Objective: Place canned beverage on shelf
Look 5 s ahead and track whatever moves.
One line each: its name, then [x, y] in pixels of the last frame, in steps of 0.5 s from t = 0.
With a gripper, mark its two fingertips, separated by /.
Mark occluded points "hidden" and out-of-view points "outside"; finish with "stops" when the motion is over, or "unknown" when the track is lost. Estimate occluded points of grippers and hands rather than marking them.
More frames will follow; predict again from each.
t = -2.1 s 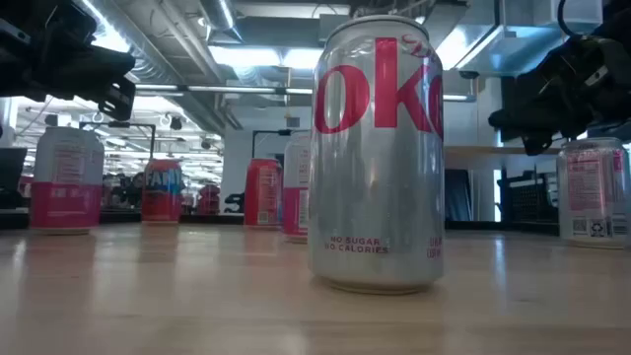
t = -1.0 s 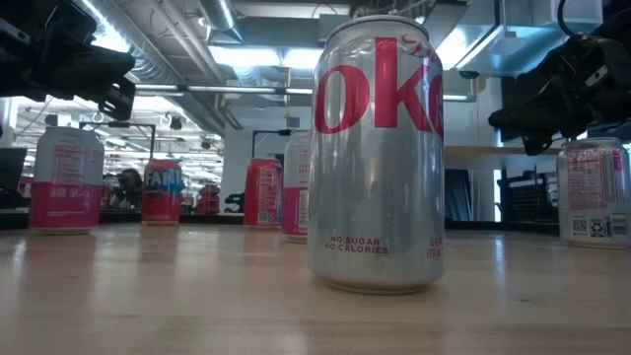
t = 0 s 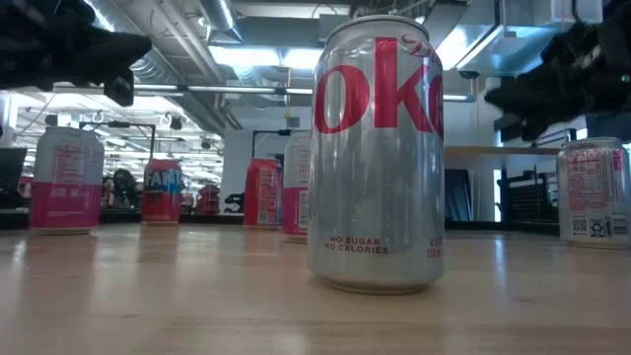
robot's left gripper: [151, 43]/[151, 43] [158, 13]/[158, 13] [162, 19]/[162, 19] [172, 34]/[168, 30] [213, 78]/[205, 67] [235, 115]/[227, 107] [236, 125]/[227, 118] stops
robot's right gripper: [487, 93]/[486, 96] [458, 62]/[457, 65] [375, 53]/[375, 55] [340, 96]/[341, 99] [350, 126]/[350, 136] [348, 131]/[346, 142] [311, 75]/[311, 93] [289, 51]/[290, 67] [298, 65]/[300, 80] [310, 100]/[305, 114] [302, 124]/[300, 133]

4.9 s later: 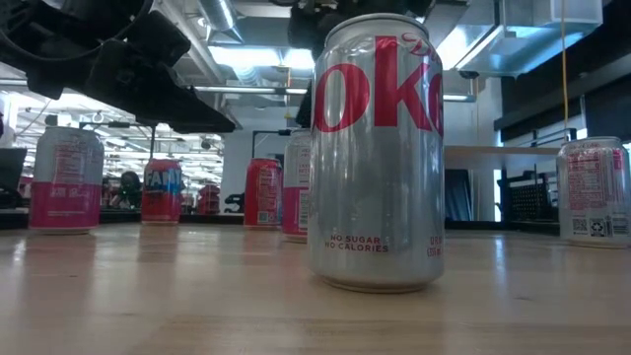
pink and white can: [314, 187] [313, 187] [313, 186] [317, 185] [332, 185] [330, 187] [330, 187] [331, 187] [334, 187] hidden hidden
robot's right gripper: [297, 123]/[302, 133] [313, 140]/[299, 141] [304, 156]/[298, 157] [311, 159]/[328, 164] [312, 158]/[331, 161] [343, 132]/[336, 138] [339, 144]/[319, 137] [340, 175]/[316, 161] [331, 163]/[332, 159] [326, 166]/[350, 170] [357, 144]/[366, 152]

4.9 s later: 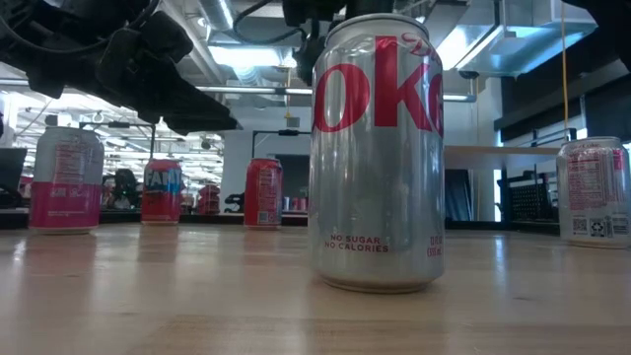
robot's right gripper: [344, 146]/[358, 155] [360, 141]/[349, 145] [351, 150]/[324, 149] [349, 164]/[328, 162] [334, 154]/[353, 160] [330, 135]/[349, 145] [320, 142]/[340, 152] [308, 149]/[330, 159] [369, 110]/[352, 122] [332, 108]/[321, 116] [329, 146]/[303, 141]

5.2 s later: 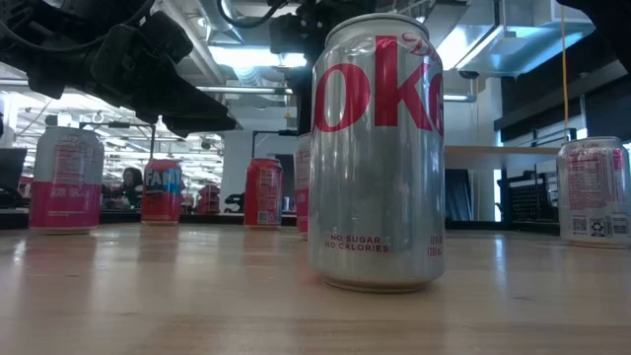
robot's left gripper: [235, 126]/[228, 115] [235, 126]/[228, 115] [235, 128]/[227, 117] [235, 128]/[227, 117] [237, 122]/[230, 109] [237, 122]/[230, 109] [240, 129]/[234, 117] [297, 171]/[303, 168] [300, 184]/[310, 185] [294, 189]/[303, 192] [259, 157]/[262, 160]
robot's right gripper: [328, 148]/[302, 143] [326, 134]/[312, 136] [331, 137]/[321, 139] [322, 158]/[312, 159] [342, 158]/[358, 161] [323, 150]/[349, 160] [375, 143]/[380, 142] [371, 181]/[380, 169] [351, 176]/[364, 167] [358, 174]/[364, 168] [352, 77]/[357, 85]

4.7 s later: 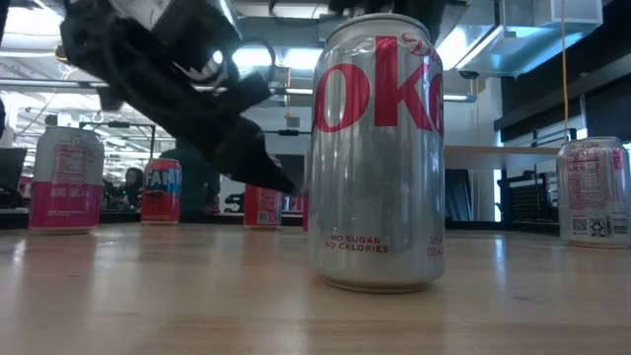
robot's left gripper: [284, 186]/[291, 190] [253, 148]/[254, 149] [251, 148]/[252, 150] [251, 147]/[251, 149] [251, 147]/[251, 149] [251, 148]/[251, 149] [250, 147]/[248, 147] [236, 150]/[230, 149] [215, 166]/[209, 160] [211, 163]/[205, 157] [211, 163]/[205, 157]
robot's right gripper: [380, 151]/[382, 146] [325, 63]/[337, 75] [313, 107]/[324, 112] [314, 148]/[323, 145] [323, 176]/[330, 170] [323, 177]/[326, 172] [362, 89]/[360, 94] [374, 64]/[372, 68] [367, 89]/[367, 92] [349, 112]/[349, 114] [346, 114]/[346, 117]

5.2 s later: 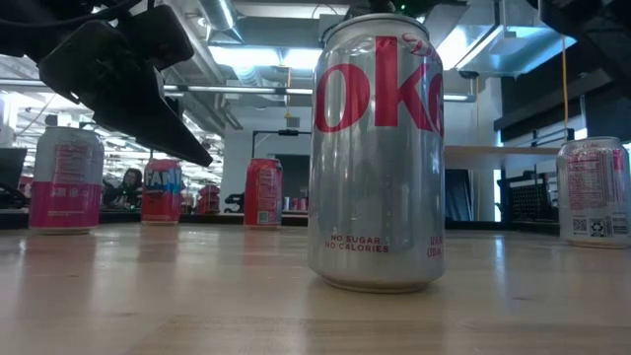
pink and white can: [67, 180] [67, 180] [67, 180] [67, 180] [67, 180] [67, 180] [67, 180] [67, 180] [68, 178] [85, 173] [110, 173]
robot's left gripper: [211, 163]/[205, 157] [213, 161]/[206, 155] [231, 137]/[228, 126] [242, 46]/[234, 23] [221, 85]/[219, 66] [167, 137]/[168, 118] [108, 120]/[120, 116] [65, 144]/[74, 147] [72, 154]/[62, 154] [101, 144]/[90, 131] [163, 126]/[163, 111]
robot's right gripper: [348, 108]/[348, 112] [380, 72]/[382, 86] [372, 40]/[369, 59] [396, 47]/[384, 63] [377, 77]/[370, 81] [359, 41]/[354, 51] [363, 53]/[355, 61] [362, 52]/[355, 61] [362, 52]/[354, 59] [358, 47]/[350, 55] [357, 48]/[348, 56]

